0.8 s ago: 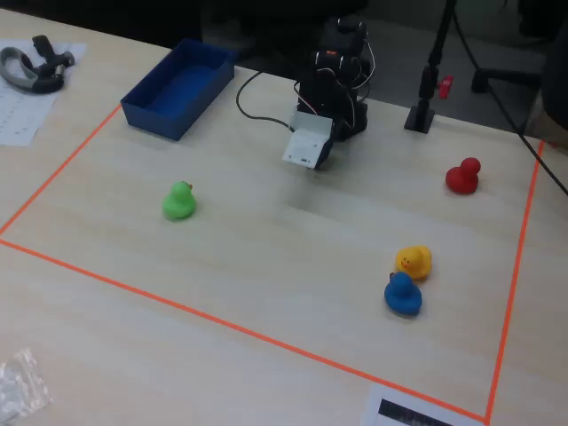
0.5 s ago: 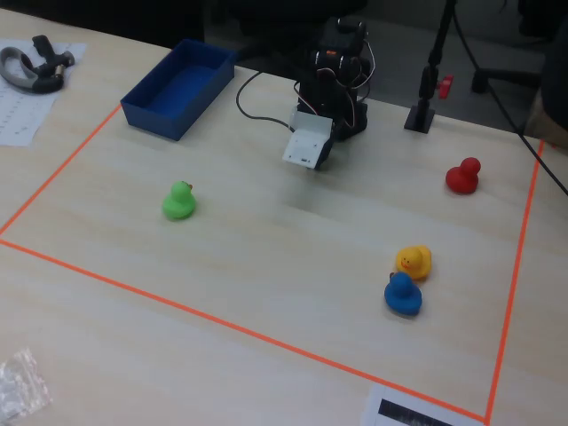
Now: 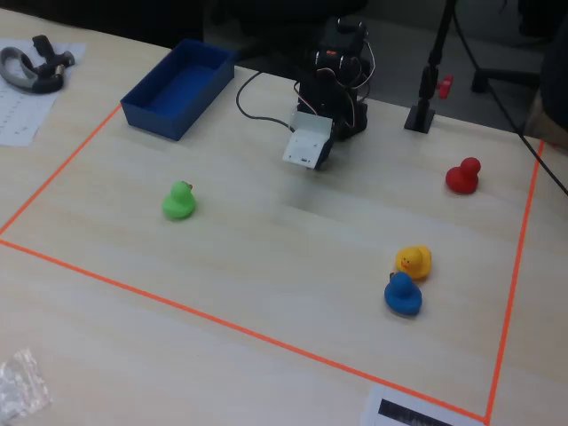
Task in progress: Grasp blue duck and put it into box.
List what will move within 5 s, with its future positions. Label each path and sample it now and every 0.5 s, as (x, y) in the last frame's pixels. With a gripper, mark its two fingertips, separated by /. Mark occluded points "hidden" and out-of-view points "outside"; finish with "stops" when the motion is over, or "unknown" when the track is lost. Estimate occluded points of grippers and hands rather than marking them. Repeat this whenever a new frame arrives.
blue rubber duck: (403, 295) (403, 295) (403, 295) (403, 295) (403, 295) (403, 295) (403, 295) (402, 295) (363, 268) (277, 169) (180, 86)
gripper: (310, 168)/(310, 169) (310, 168)/(310, 169) (310, 168)/(310, 169) (310, 168)/(310, 168) (343, 165)/(371, 166) (383, 253)/(427, 251) (390, 294)/(434, 290) (386, 308)/(427, 304) (372, 302)/(381, 302) (265, 156)/(271, 158) (175, 92)/(178, 95)

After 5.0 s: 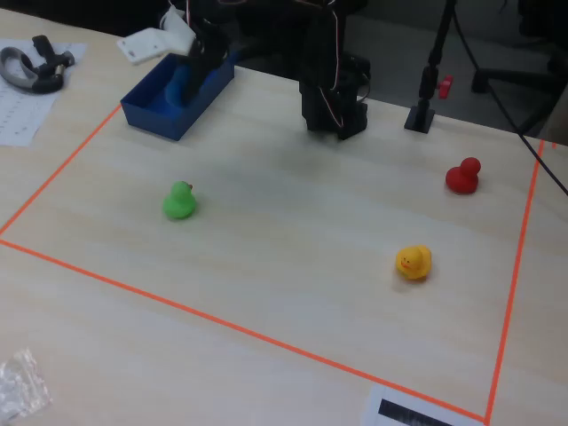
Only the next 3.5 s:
blue rubber duck: (180, 86) (169, 59) (169, 76) (173, 84) stops
gripper: (175, 92)/(178, 95) (168, 62)/(169, 66) (166, 80)/(167, 83) (160, 83)/(161, 100) (211, 143)/(211, 143) (312, 163)/(312, 163) (313, 169)/(313, 169) (311, 169)/(313, 169)

